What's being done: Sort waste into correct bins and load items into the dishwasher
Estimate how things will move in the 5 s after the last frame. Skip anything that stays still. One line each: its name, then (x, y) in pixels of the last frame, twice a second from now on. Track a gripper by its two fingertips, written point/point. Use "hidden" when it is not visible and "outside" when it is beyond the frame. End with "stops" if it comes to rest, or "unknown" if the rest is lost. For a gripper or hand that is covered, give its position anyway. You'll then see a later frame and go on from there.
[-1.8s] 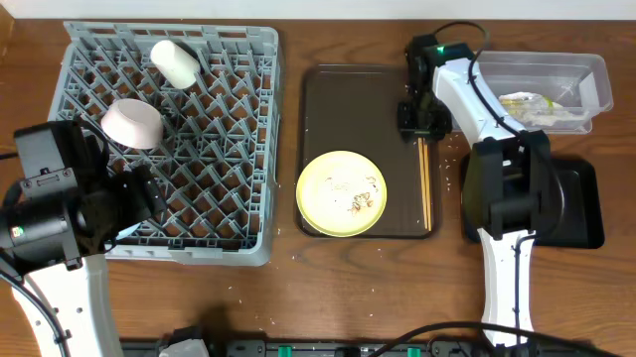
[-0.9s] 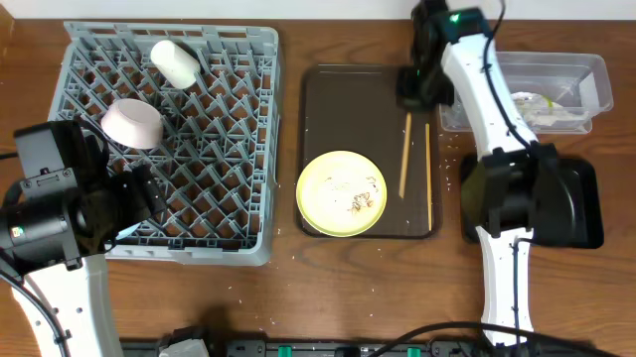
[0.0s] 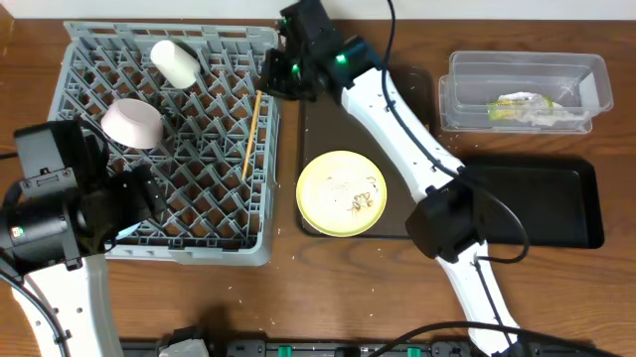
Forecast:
wooden chopstick: (253, 124) (261, 142) stops
wooden chopstick: (428, 177) (428, 177) (428, 177) (428, 177) (428, 177) (418, 177) (384, 135) (315, 102) (255, 171) (259, 173) (261, 175)
robot's right gripper: (262, 88)/(262, 88) (251, 111)/(272, 112) (353, 92)/(380, 96) (421, 137)/(435, 139) (422, 158)/(438, 160) (422, 165)/(425, 165) (401, 145)/(401, 145) (292, 68)/(292, 68) (241, 115)/(272, 117) (304, 103)/(337, 104) (360, 153)/(384, 150)

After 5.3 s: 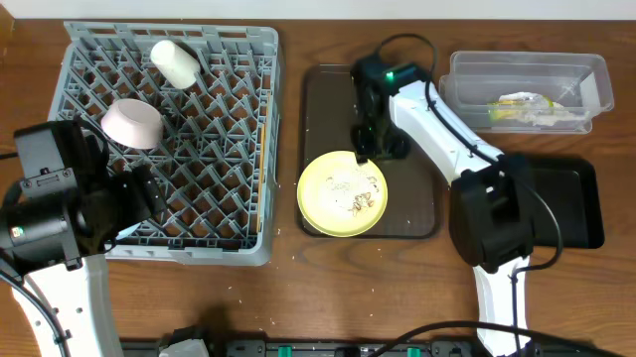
yellow plate: (342, 193) (342, 193) (342, 193) (352, 188) (365, 181) (365, 181) (365, 181) (376, 185) (394, 191) (405, 173) (437, 165)
rice and food scraps: (349, 193) (349, 193) (349, 193) (359, 189) (372, 183) (372, 183) (372, 183) (382, 186) (400, 190) (412, 175) (442, 169)
robot's right gripper: (361, 164)/(384, 161) (385, 161)/(396, 160) (368, 165)/(385, 163) (384, 175)/(393, 173) (407, 150)/(420, 149) (356, 136)/(369, 135) (317, 179)/(332, 178) (324, 198)/(329, 197) (351, 202)/(351, 202) (362, 188)/(362, 188) (398, 143)/(398, 143)

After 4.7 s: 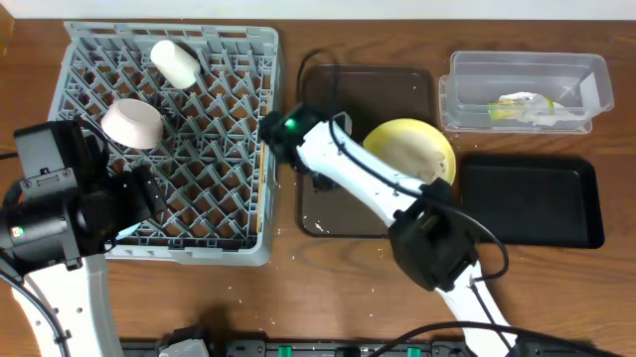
yellow plate: (408, 163) (456, 166) (503, 170) (540, 172) (535, 171) (530, 169) (527, 170) (529, 171) (526, 169) (527, 171) (539, 169)
rice and food scraps: (415, 167) (459, 171) (503, 176) (537, 181) (535, 186) (532, 191) (530, 196) (532, 202) (539, 207) stops
robot's right gripper: (363, 176)/(363, 176) (432, 128)/(432, 128) (492, 130)/(492, 130) (540, 129)/(540, 129) (546, 118)/(546, 118) (532, 117)/(532, 117) (519, 129)/(519, 129) (546, 125)/(546, 125) (539, 126)/(539, 126) (555, 129)/(555, 129) (569, 128)/(569, 128)

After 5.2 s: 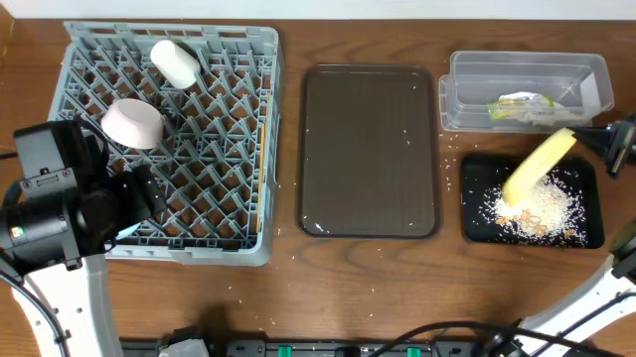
yellow plate: (539, 167) (543, 133) (375, 56) (266, 48) (257, 75) (247, 102) (245, 107) stops
robot's right gripper: (570, 126)/(570, 126) (571, 91)/(571, 91) (372, 12)/(372, 12) (249, 65)/(249, 65) (247, 72)/(268, 87) (396, 82)/(440, 100) (470, 176)/(531, 182) (495, 215)/(562, 213) (489, 222)/(557, 202) (479, 215)/(545, 200) (467, 203)/(529, 191)

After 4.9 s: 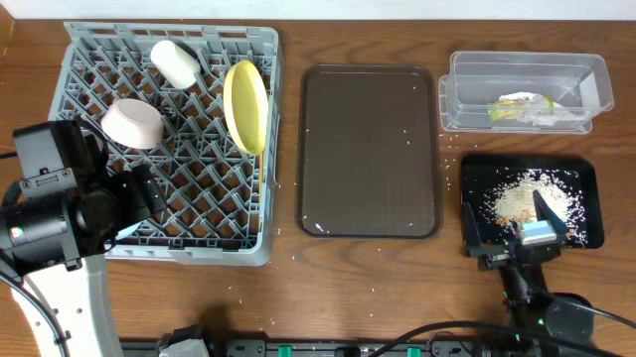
robot's left gripper: (91, 193)/(151, 171) (91, 193)/(150, 171) (91, 193)/(150, 171) (91, 193)/(151, 171) (91, 193)/(151, 171) (111, 171)/(170, 155) (156, 203)/(209, 195) (163, 197)/(216, 193) (163, 190)/(217, 189) (172, 195)/(223, 194) (173, 196)/(224, 195)

